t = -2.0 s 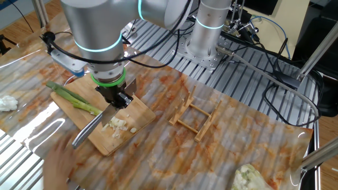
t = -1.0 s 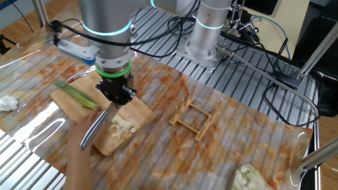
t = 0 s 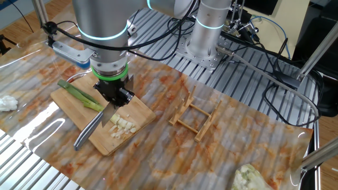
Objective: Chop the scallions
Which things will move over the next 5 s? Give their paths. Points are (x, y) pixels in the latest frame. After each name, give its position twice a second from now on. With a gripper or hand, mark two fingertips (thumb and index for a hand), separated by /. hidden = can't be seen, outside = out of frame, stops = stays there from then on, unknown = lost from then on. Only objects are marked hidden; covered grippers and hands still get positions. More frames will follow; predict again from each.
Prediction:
gripper: (117, 108)/(116, 108) (116, 110)/(116, 110) (116, 110)/(116, 110) (117, 110)/(116, 110) (116, 110)/(116, 110) (116, 110)/(116, 110) (116, 110)/(116, 110) (113, 109)/(113, 109) (110, 112)/(110, 112) (111, 110)/(111, 110) (113, 110)/(113, 110)

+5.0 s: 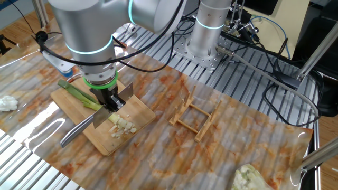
steel cleaver: (101, 113) (102, 115) (104, 118) (104, 118) (102, 114) (100, 110) (99, 109) (98, 111) (96, 113) (95, 116) (94, 118)
gripper: (113, 111)/(112, 111) (113, 112)/(112, 112) (115, 117)/(115, 117) (114, 115)/(114, 115) (113, 110)/(113, 110) (110, 106)/(110, 106) (109, 105)/(109, 105) (109, 111)/(109, 111) (109, 114)/(108, 113) (105, 118)/(105, 118) (99, 126)/(99, 126)

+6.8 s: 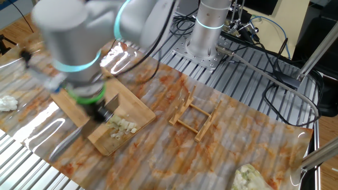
steel cleaver: (90, 126) (92, 119) (94, 111) (96, 106) (98, 111) (98, 113) (98, 112) (99, 109) (95, 106) (92, 105) (89, 106)
gripper: (104, 116)/(104, 116) (110, 104)/(109, 104) (107, 102)/(106, 102) (107, 104)/(106, 104) (108, 113)/(108, 113) (108, 112)/(107, 112) (110, 110)/(110, 110) (109, 105)/(109, 104) (103, 102)/(103, 102) (102, 102)/(101, 102) (100, 102)/(100, 102)

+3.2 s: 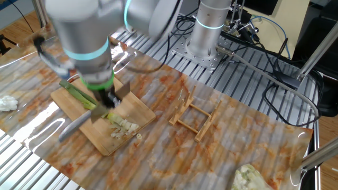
steel cleaver: (99, 110) (99, 108) (93, 106) (91, 105) stops
gripper: (110, 107)/(109, 107) (108, 104)/(107, 104) (103, 102)/(102, 102) (101, 102)/(100, 102) (100, 102)/(100, 102) (101, 102)/(100, 102) (101, 102)/(101, 102) (100, 102)/(100, 102) (99, 99)/(99, 99) (100, 100)/(100, 100) (101, 103)/(100, 103)

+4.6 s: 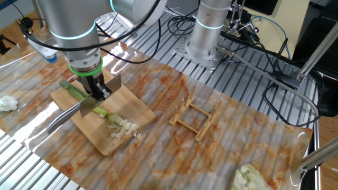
steel cleaver: (89, 102) (90, 104) (91, 105) (91, 109) (91, 112) (90, 111) (89, 107) (88, 100) (86, 98) (85, 106) (84, 114)
green scallion stalk: (84, 100) (84, 100) (84, 100) (84, 100) (84, 99) (84, 99) (84, 99) (84, 99) (84, 100) (82, 106) (80, 112)
gripper: (100, 101)/(100, 100) (101, 103)/(100, 103) (101, 103)/(101, 103) (101, 112)/(101, 111) (101, 112)/(101, 112) (102, 110)/(102, 110) (101, 103)/(101, 103) (98, 97)/(98, 97) (96, 99)/(96, 99) (96, 108)/(96, 108) (95, 111)/(95, 111)

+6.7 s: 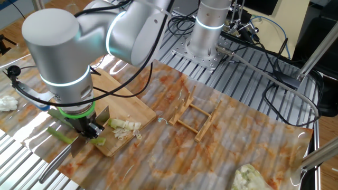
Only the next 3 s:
steel cleaver: (80, 141) (80, 136) (82, 107) (84, 82) (82, 76) stops
human hand: outside outside outside outside (82, 174)/(76, 164) (85, 145)/(84, 132) (84, 138)/(84, 125)
gripper: (90, 138)/(90, 138) (90, 130)/(90, 129) (94, 99)/(93, 99) (94, 81)/(94, 81) (93, 75)/(93, 75) stops

